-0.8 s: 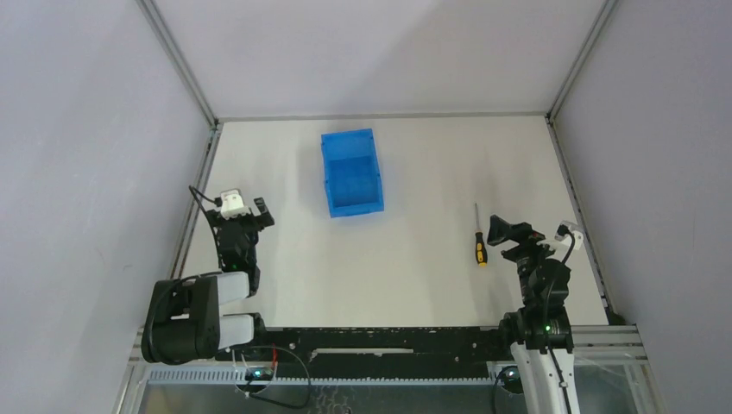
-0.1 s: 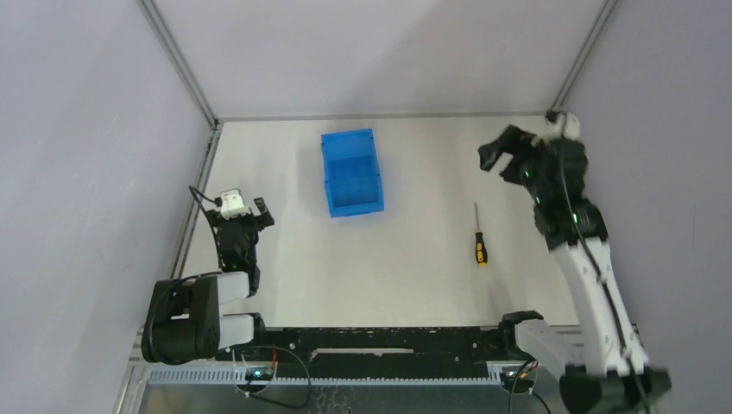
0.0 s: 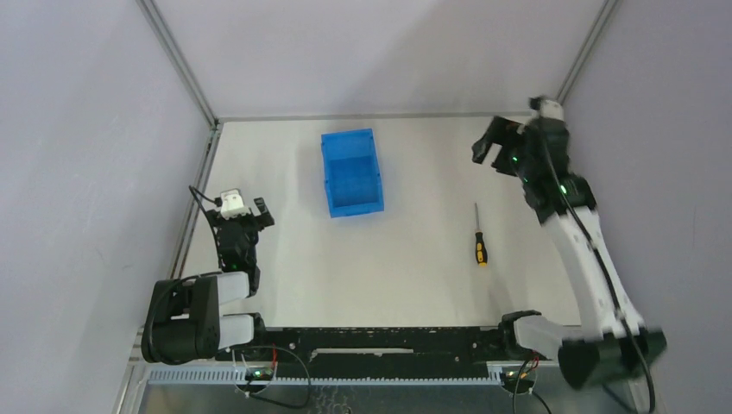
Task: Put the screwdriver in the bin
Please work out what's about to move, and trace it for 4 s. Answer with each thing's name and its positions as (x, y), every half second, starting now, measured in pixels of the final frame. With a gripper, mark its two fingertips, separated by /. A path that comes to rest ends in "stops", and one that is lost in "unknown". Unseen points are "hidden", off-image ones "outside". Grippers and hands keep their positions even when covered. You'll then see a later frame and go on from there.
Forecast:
black and yellow screwdriver: (479, 239) (478, 238) (487, 198) (463, 157) (418, 157) (381, 174) (355, 185) stops
right gripper: (476, 161)/(496, 169) (474, 219)/(486, 221) (483, 203)/(492, 203) (458, 162)/(467, 163) (414, 162)/(423, 162) (378, 178)/(385, 175) (359, 192)/(368, 188) (407, 210)/(420, 209) (455, 228)/(473, 231)

